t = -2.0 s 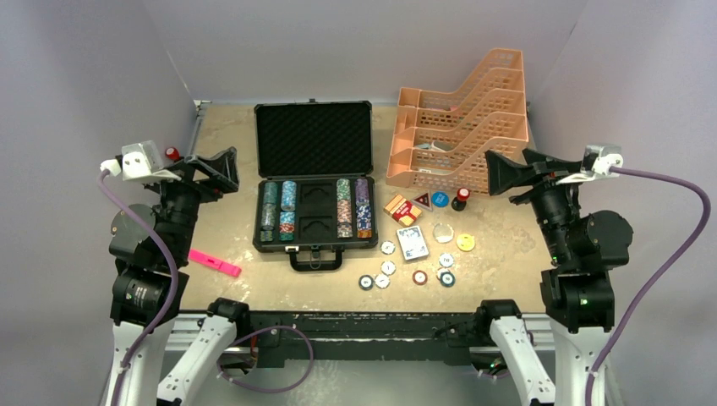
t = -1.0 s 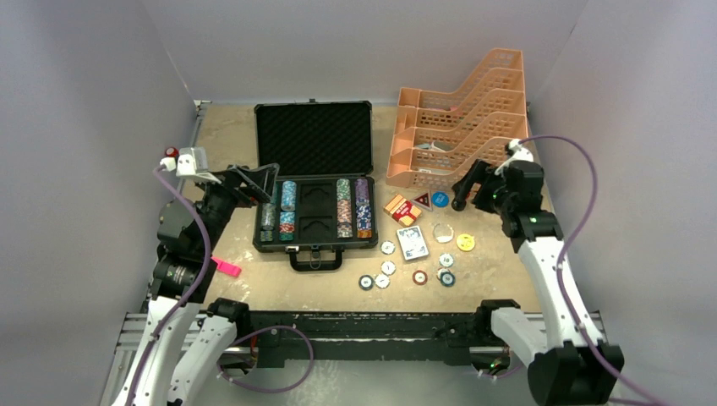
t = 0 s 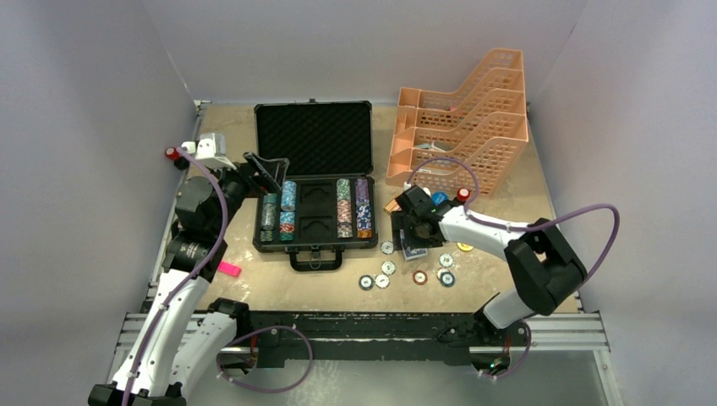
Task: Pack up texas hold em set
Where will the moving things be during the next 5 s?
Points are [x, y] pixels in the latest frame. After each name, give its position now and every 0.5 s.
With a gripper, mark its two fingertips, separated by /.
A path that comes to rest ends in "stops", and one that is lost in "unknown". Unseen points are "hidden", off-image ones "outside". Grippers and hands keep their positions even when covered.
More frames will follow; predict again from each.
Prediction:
blue card deck: [412, 242] [406, 235] [376, 196] [357, 194] [343, 212] [338, 209] [317, 181] [319, 180] [322, 179] [317, 187] [318, 191]
robot's left gripper: [258, 161]/[286, 159] [254, 163]/[282, 157] [300, 190]/[320, 183] [335, 205]/[349, 198] [338, 207]/[345, 203] [342, 207]/[345, 205] [311, 174]/[315, 172] [314, 176]/[318, 173] [315, 178]/[319, 176] [316, 185]/[320, 182] [310, 191]/[322, 184]
robot's right gripper: [399, 247]/[425, 245] [402, 238]/[424, 236] [373, 210]/[391, 198] [350, 211]/[362, 194] [343, 224]/[353, 206] [341, 223]/[350, 203] [349, 204]/[369, 186] [352, 205]/[373, 191] stops

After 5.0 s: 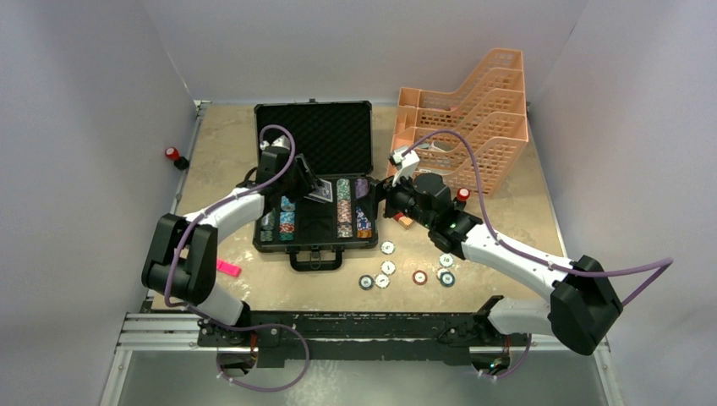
red and yellow card box: [402, 211] [402, 211] [402, 211] [402, 211] [402, 211] [402, 211] [402, 211] [400, 211] [390, 187] [368, 191] [360, 192]
robot's left gripper: [311, 190]/[323, 184] [295, 183]/[311, 178] [298, 190]/[311, 185] [302, 193]/[306, 192] [297, 190]/[312, 186] [286, 166]/[303, 163] [290, 169]/[306, 166] [292, 171]/[312, 167] [329, 177]/[342, 173] [343, 191]/[353, 184] [352, 192]/[355, 189]
robot's right gripper: [355, 200]/[378, 189] [359, 197]/[382, 186] [360, 199]/[383, 188] [359, 202]/[383, 192] [377, 186]/[404, 182] [390, 210]/[416, 201] [391, 217]/[413, 206] [392, 216]/[410, 206] [367, 195]/[384, 181] [358, 207]/[371, 190] [356, 204]/[368, 186]

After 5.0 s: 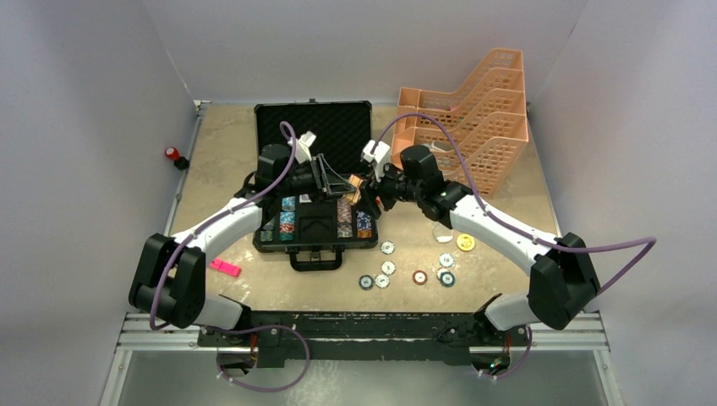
red and yellow card box: [360, 192] [351, 189] [316, 209] [315, 221] [314, 222] [313, 222] [318, 218] [315, 220] [317, 220] [312, 225] [313, 225]
robot's left gripper: [352, 192]/[355, 189] [349, 189]/[353, 187] [309, 206]/[315, 204] [308, 216]/[314, 214] [306, 216]/[312, 214] [304, 216]/[308, 213] [307, 214]/[311, 212] [303, 220]/[307, 217] [309, 217]/[313, 214] [289, 226]/[307, 216] [295, 227]/[301, 224]

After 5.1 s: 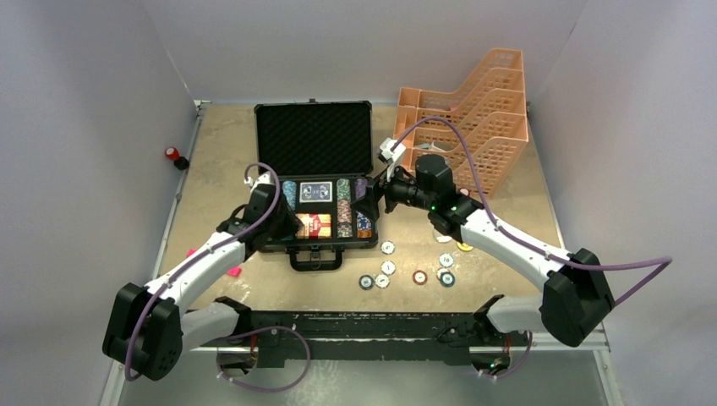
robot's left gripper: [297, 226]/[302, 224] [300, 227]/[303, 225] [296, 216]/[307, 211] [293, 171]/[314, 170] [289, 167]/[312, 168] [289, 168]/[312, 168] [288, 169]/[311, 169] [277, 166]/[301, 164] [232, 165]/[258, 155] [216, 174]/[241, 159] [215, 174]/[239, 159]
robot's right gripper: [351, 204]/[367, 184] [352, 202]/[369, 183] [376, 181]/[401, 176] [404, 191]/[433, 195] [405, 196]/[433, 201] [409, 199]/[431, 202] [411, 200]/[431, 203] [389, 199]/[410, 200] [324, 183]/[344, 181] [304, 191]/[325, 188] [303, 193]/[328, 189]

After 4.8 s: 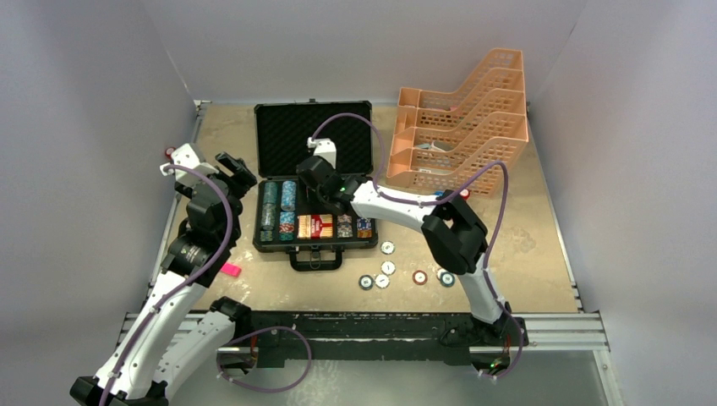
clear round button: hidden [443, 232] [443, 232] [443, 232] [443, 232] [443, 232] hidden [334, 216] [324, 219] [316, 223] [316, 224]
robot's right gripper: [305, 190]/[325, 187] [302, 193]/[328, 189] [351, 171]/[377, 173] [424, 205]/[451, 217] [429, 212]/[455, 225] [431, 220]/[456, 233] [434, 223]/[450, 232] [366, 190]/[384, 194] [316, 216]/[333, 213] [304, 221]/[328, 214] [323, 218]/[349, 215]

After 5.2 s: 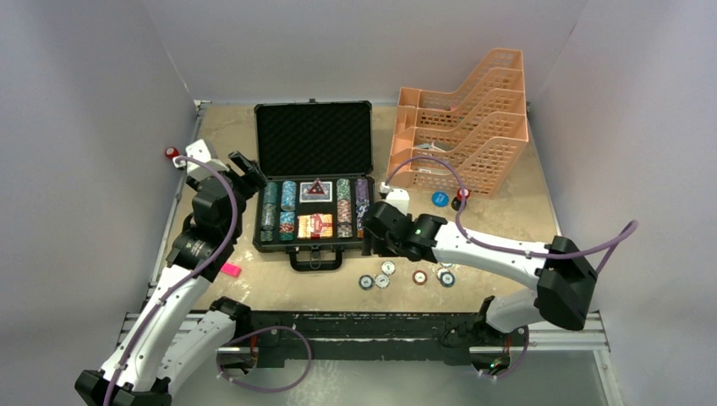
robot's right gripper: [365, 245]/[390, 245] [418, 203]/[443, 215] [428, 197]/[450, 207] [434, 193]/[449, 201] [427, 204]/[441, 210] [407, 218]/[427, 224] [410, 218]/[425, 222] [397, 199]/[412, 202] [335, 178]/[351, 176] [312, 188]/[327, 184] [306, 189]/[323, 184]

